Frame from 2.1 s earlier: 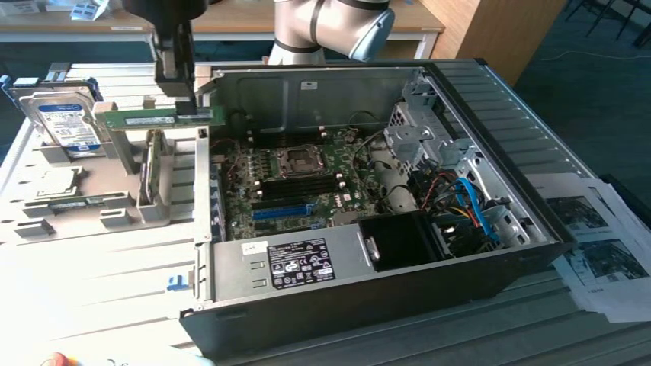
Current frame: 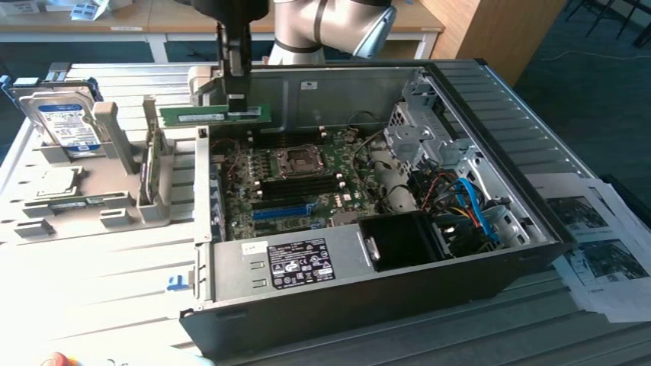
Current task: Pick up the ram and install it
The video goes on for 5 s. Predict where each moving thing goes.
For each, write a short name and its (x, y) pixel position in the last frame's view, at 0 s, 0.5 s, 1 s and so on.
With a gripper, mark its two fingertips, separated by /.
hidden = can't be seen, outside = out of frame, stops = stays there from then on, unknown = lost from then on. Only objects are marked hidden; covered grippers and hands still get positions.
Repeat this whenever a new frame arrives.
green RAM stick: (216, 115) (229, 114) (242, 113) (254, 113) (264, 112) (273, 112) (276, 112) (285, 111) (290, 111) stops
gripper: (266, 121)/(266, 122) (278, 122)/(278, 122) (290, 122)/(289, 123) (301, 123)/(301, 123) (311, 123)/(311, 124) (320, 124)/(320, 124) (321, 124)/(321, 124) (331, 124)/(331, 125) (338, 124)/(338, 125) stops

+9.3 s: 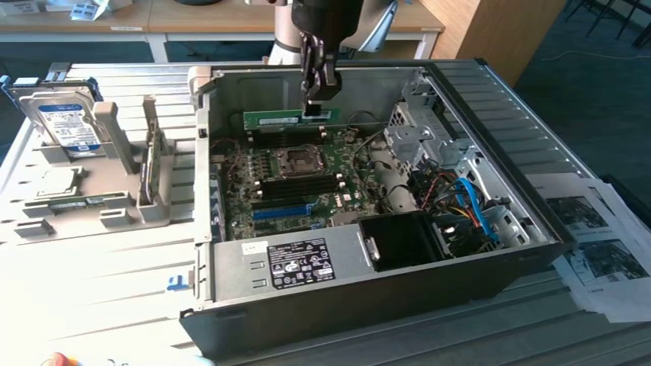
green RAM stick: (291, 119) (291, 122) (290, 124) (290, 127) (290, 130) (291, 132) (291, 135) (291, 138) (290, 140) (290, 143) (290, 146)
gripper: (336, 133)/(337, 134) (336, 135)/(336, 136) (336, 138)/(336, 139) (336, 142)/(336, 142) (335, 145)/(335, 146) (335, 148)/(335, 149) (334, 151)/(334, 152) (334, 154)/(334, 155) (334, 157)/(334, 158) (333, 160)/(333, 160) (333, 162)/(333, 163)

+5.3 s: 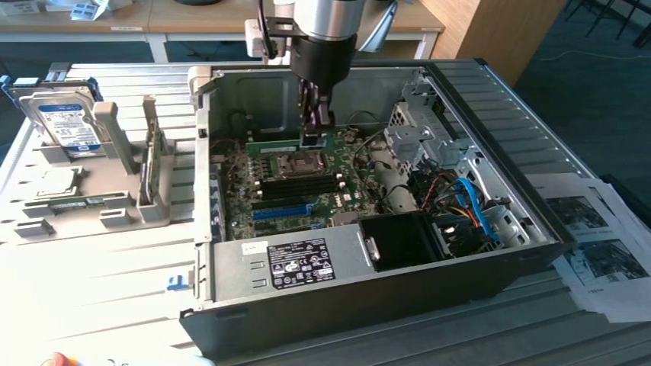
green RAM stick: (290, 147) (290, 151) (290, 154) (290, 156) (290, 158) (291, 161) (291, 163) (291, 165) stops
gripper: (333, 164)/(333, 165) (332, 167)/(332, 168) (332, 170)/(332, 171) (332, 173)/(332, 174) (332, 176)/(332, 176) (331, 178)/(331, 179) (331, 181)/(331, 182) (331, 184)/(331, 185) (330, 185)/(330, 185) (332, 185)/(332, 186) (337, 185)/(337, 186)

